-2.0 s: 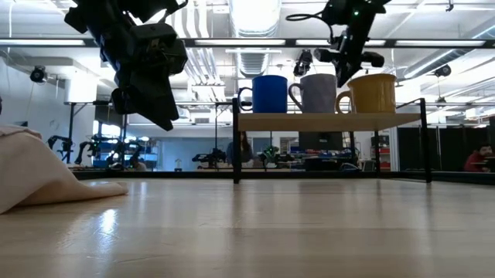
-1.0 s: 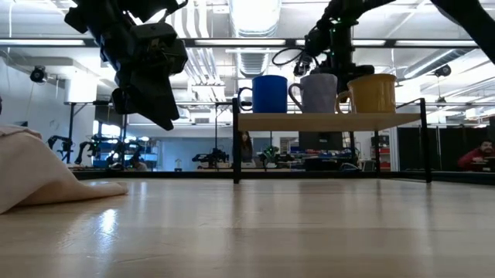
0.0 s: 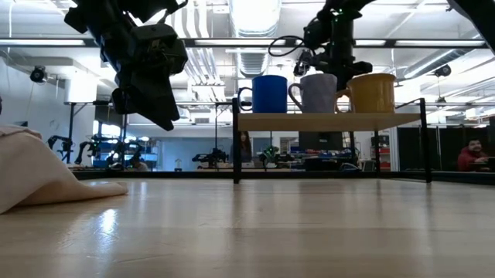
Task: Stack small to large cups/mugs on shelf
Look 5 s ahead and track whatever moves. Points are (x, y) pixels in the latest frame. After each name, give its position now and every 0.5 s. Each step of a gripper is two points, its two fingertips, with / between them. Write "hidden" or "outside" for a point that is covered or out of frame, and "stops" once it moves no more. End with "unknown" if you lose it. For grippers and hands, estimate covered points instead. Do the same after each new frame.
yellow mug: (369, 93) (368, 93) (372, 91) (374, 92) (381, 91) stops
robot's left gripper: (171, 126)/(176, 118) (171, 126)/(176, 118) (171, 126)/(175, 118) (171, 127)/(175, 119) (170, 127)/(175, 119) (170, 127)/(175, 119) (169, 129)/(173, 121) (176, 126)/(179, 118) (181, 122)/(185, 114) stops
robot's right gripper: (338, 98)/(338, 98) (335, 92)/(335, 92) (341, 96)/(341, 96) (344, 89)/(344, 89) (352, 98)/(352, 98) (339, 92)/(339, 92) (338, 65)/(338, 65) (357, 39)/(357, 39) (415, 76)/(415, 76) (410, 78)/(410, 78) (407, 83)/(407, 83)

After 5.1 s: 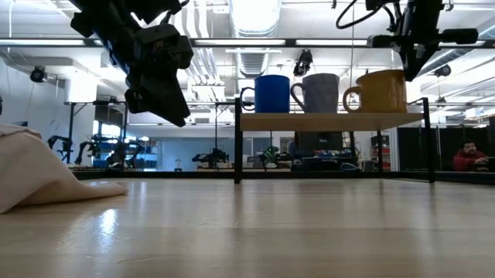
robot's left gripper: (183, 122)/(187, 114) (183, 122)/(187, 114) (183, 122)/(186, 114) (183, 122)/(187, 114) (185, 120)/(189, 112) (194, 109)/(198, 100) outside outside outside outside (116, 73)/(107, 57)
robot's right gripper: (408, 83)/(408, 83) (408, 83)/(408, 83) (409, 84)/(409, 84) (405, 75)/(405, 75) (403, 77)/(403, 77) (397, 49)/(397, 49) outside outside outside outside (395, 68)/(395, 68)

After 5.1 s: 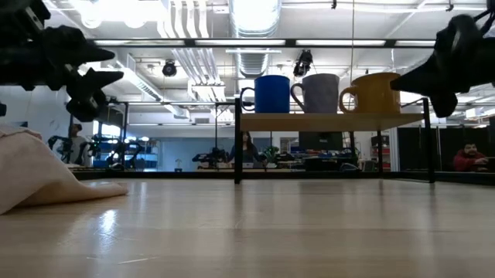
robot's left gripper: (117, 78)/(110, 63) (119, 91)/(112, 76) stops
robot's right gripper: (392, 83)/(392, 83) (392, 78)/(392, 78) (394, 54)/(394, 54) (403, 17)/(403, 17) outside outside stops

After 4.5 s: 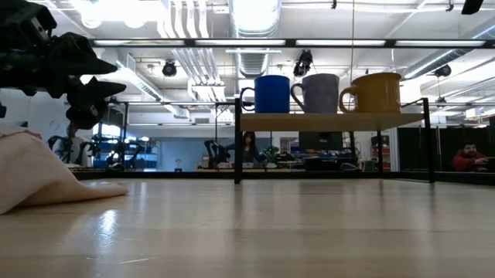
robot's right gripper: outside outside outside outside outside (382, 37)/(382, 37) (381, 40)/(381, 40) (382, 85)/(382, 85) (386, 106)/(386, 106) stops

